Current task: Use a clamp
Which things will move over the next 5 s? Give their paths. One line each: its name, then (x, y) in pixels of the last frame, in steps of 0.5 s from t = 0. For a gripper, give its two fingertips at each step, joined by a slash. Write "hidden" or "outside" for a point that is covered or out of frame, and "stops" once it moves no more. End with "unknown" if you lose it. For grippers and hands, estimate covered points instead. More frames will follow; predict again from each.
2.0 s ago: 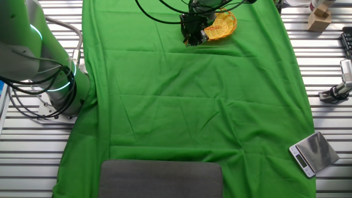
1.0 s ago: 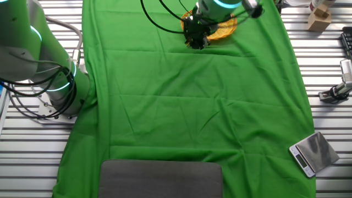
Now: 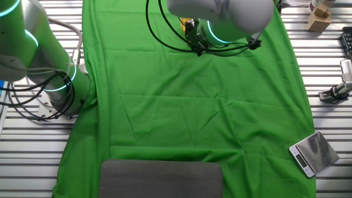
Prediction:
yellow clip: (192, 42) (193, 42) (192, 42) (192, 41) (192, 40) (193, 41) (195, 41) (196, 41) (197, 41) stops
gripper: (188, 40)/(189, 43) (188, 40)/(189, 43) (188, 40)/(189, 43) (189, 40)/(189, 43) (188, 41)/(190, 43) (190, 42)/(192, 44) (192, 42)/(194, 45) (194, 42)/(196, 45) (196, 42)/(198, 44) (199, 42)/(201, 44) (199, 42)/(202, 44)

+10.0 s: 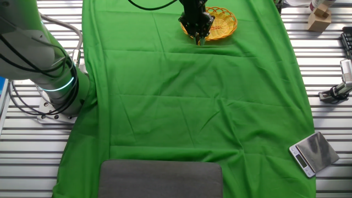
yellow clip: (200, 42) (197, 41) (195, 40) (192, 40) (189, 38) (186, 35) (183, 33) (181, 32) (179, 30) (178, 29) (178, 28)
gripper: (198, 43)/(201, 44) (195, 43)/(198, 43) (193, 42)/(196, 43) (191, 42)/(193, 42) (185, 39)/(188, 40) (182, 37)/(185, 37) (180, 34)/(183, 35) (178, 33)/(181, 34) (177, 31)/(179, 32) stops

